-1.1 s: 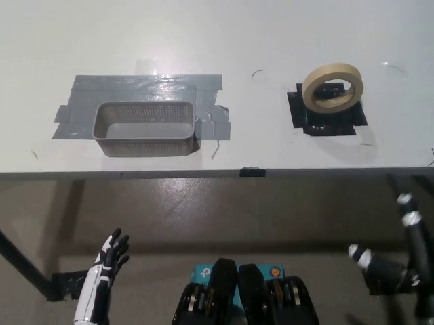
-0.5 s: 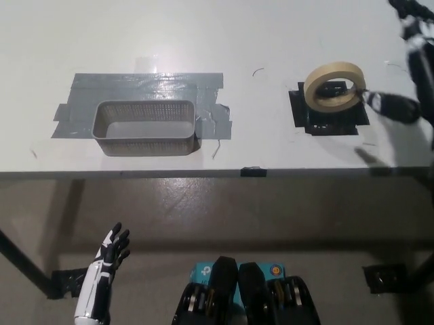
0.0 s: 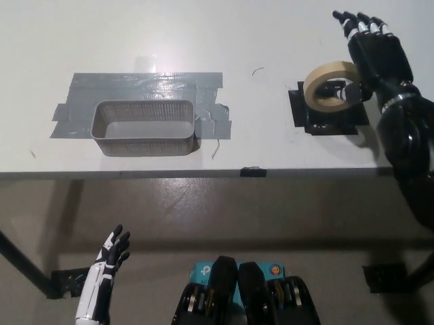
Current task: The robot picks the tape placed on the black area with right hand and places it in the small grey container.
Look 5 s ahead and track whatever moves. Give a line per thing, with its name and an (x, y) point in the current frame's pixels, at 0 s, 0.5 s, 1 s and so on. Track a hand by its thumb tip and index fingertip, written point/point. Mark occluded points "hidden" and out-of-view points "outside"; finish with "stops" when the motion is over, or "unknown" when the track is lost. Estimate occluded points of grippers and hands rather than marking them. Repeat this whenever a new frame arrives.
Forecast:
beige masking tape roll: (334, 87) (334, 87) (334, 87) (333, 88) (304, 80) (231, 75) (151, 100) (160, 106) (151, 116) stops
left robot hand: (117, 244)/(121, 225) (117, 243)/(121, 225) (118, 239)/(122, 220) (120, 233)/(123, 215) (120, 232)/(123, 213) (124, 231)/(127, 213) (135, 231)/(138, 213) (140, 232)/(144, 213) (138, 230)/(142, 211) (138, 232)/(142, 213) (136, 227)/(140, 207)
right robot hand: (334, 93)/(334, 13) (332, 94)/(330, 22) (335, 89)/(332, 29) (329, 90)/(324, 55) (301, 79)/(293, 27) (229, 72)/(205, 17) (147, 91)/(120, 46) (151, 93)/(131, 44) (161, 125)/(133, 56) (195, 100)/(181, 18) (285, 175)/(311, 99)

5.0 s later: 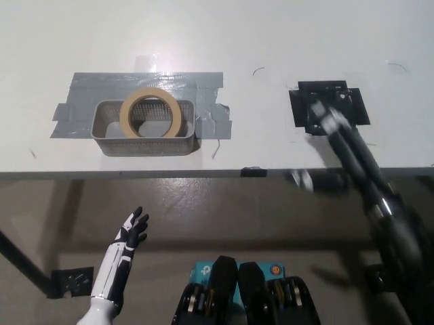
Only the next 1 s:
left robot hand: (136, 227)/(140, 207) (134, 232)/(138, 213) (128, 242)/(132, 223)
right robot hand: (285, 175)/(311, 99) (317, 290)/(349, 216) (312, 295)/(342, 224)

